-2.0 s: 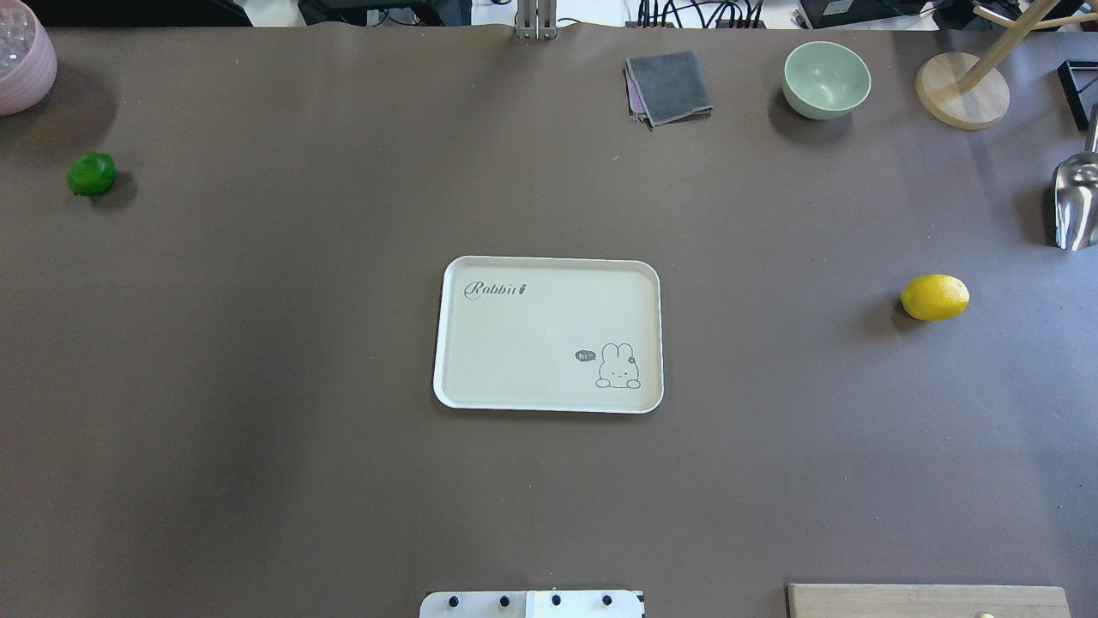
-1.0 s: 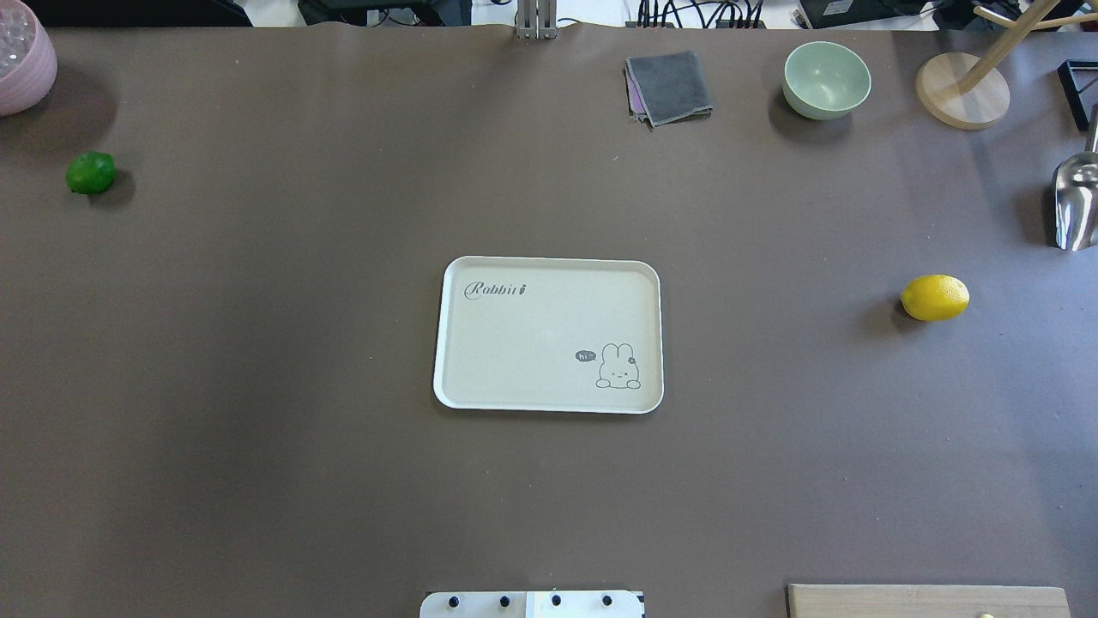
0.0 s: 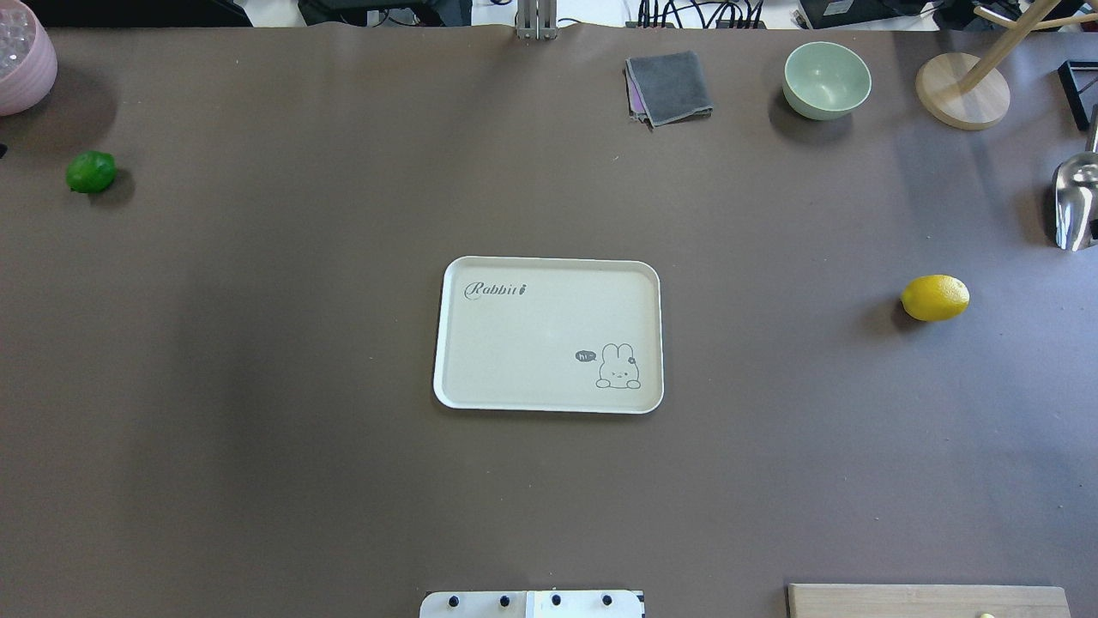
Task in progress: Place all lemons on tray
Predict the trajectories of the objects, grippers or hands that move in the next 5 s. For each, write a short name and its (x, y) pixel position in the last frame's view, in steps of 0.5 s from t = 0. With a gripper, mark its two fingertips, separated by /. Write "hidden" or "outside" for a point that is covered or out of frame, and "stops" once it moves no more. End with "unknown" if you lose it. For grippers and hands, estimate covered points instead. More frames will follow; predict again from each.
green lime: (91, 173) (91, 173) (91, 173) (91, 173) (93, 173) (109, 160) (185, 159) (298, 188) (421, 249) (526, 307) (584, 324)
robot's left gripper: outside/(0, 154) (26, 134)/(70, 169) (71, 139)/(117, 173) (72, 152)/(118, 185) (73, 164)/(110, 192) (94, 160)/(118, 177) (153, 142)/(179, 155) (294, 195)/(319, 201) (414, 253)/(441, 255) (478, 306)/(516, 309) (397, 257)/(449, 265)
robot's right gripper: outside (991, 226)/(1065, 222) (984, 228)/(1058, 223) (984, 227)/(1057, 223) (983, 226)/(1057, 222) (982, 226)/(1056, 222) (983, 227)/(1056, 223) (983, 228)/(1056, 223) stops

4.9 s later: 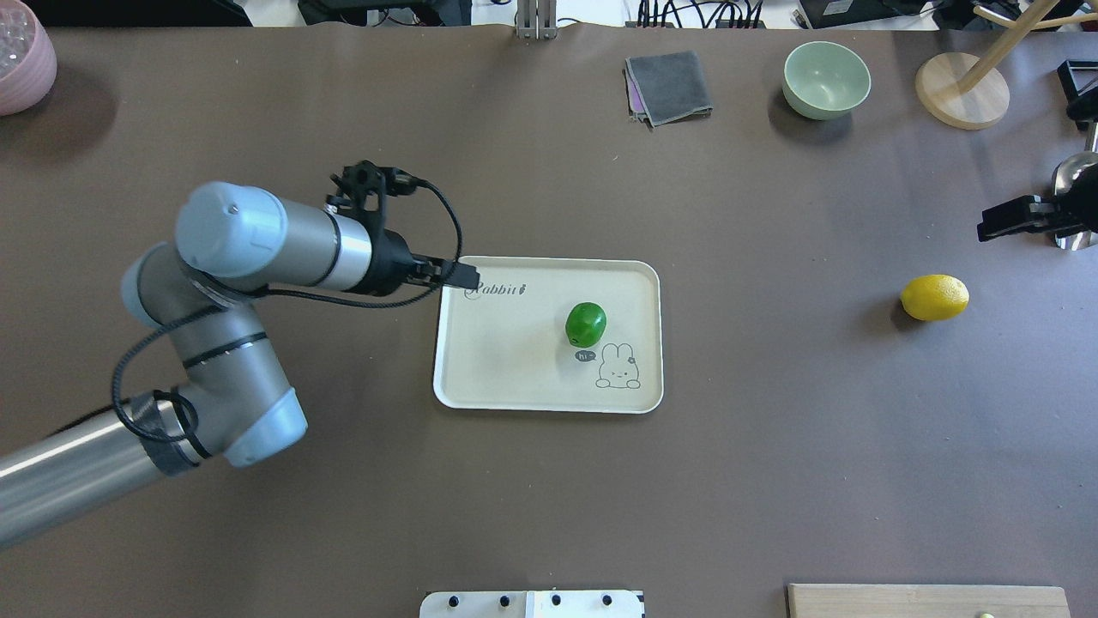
yellow lemon: (935, 297) (935, 297) (935, 297) (933, 297) (931, 297) (929, 297) (876, 279) (779, 290) (674, 323) (619, 340) (597, 350)
robot's left gripper: (426, 276)/(479, 283) (332, 224)/(382, 234) (320, 217)/(369, 228) stops
robot's right gripper: (983, 233)/(1056, 229) (988, 233)/(1061, 249) (966, 243)/(1034, 275) (925, 258)/(983, 297) (912, 270)/(964, 311) (913, 276)/(957, 310) (863, 255)/(907, 286) (755, 269)/(806, 288) (649, 309)/(703, 320) (591, 326)/(647, 335) (601, 280)/(670, 294)

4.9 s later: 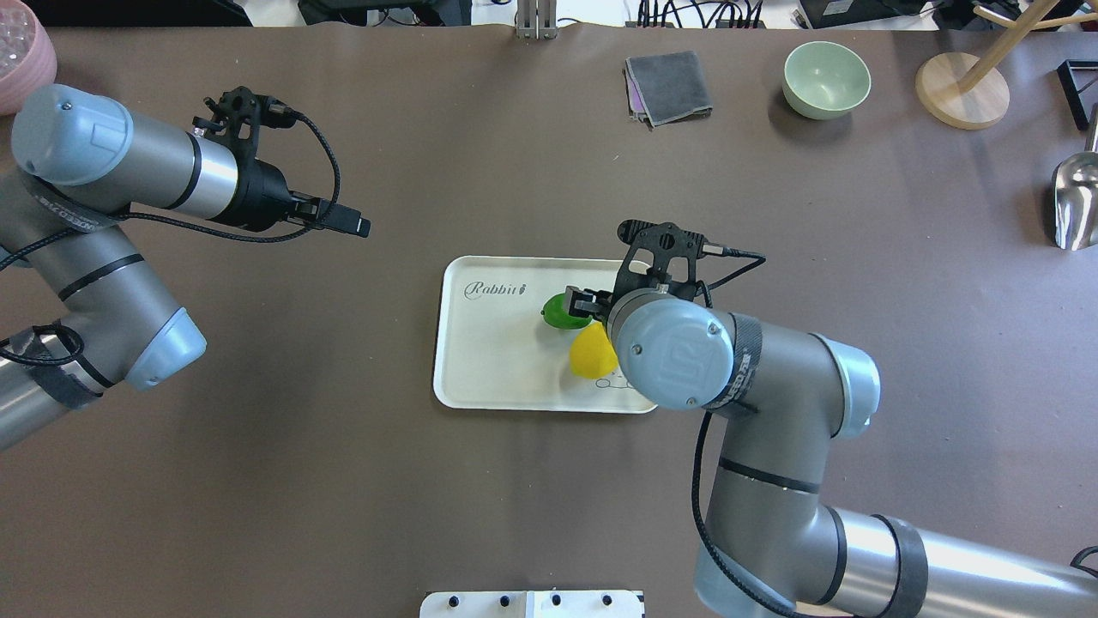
robot's left gripper: (316, 218)/(366, 229) (313, 219)/(362, 230) (253, 182)/(304, 203) (54, 90)/(110, 134) outside outside outside outside outside outside outside
robot's right gripper: (591, 295)/(658, 309) (698, 211)/(775, 221) (911, 183)/(989, 169) outside outside outside outside outside outside outside outside

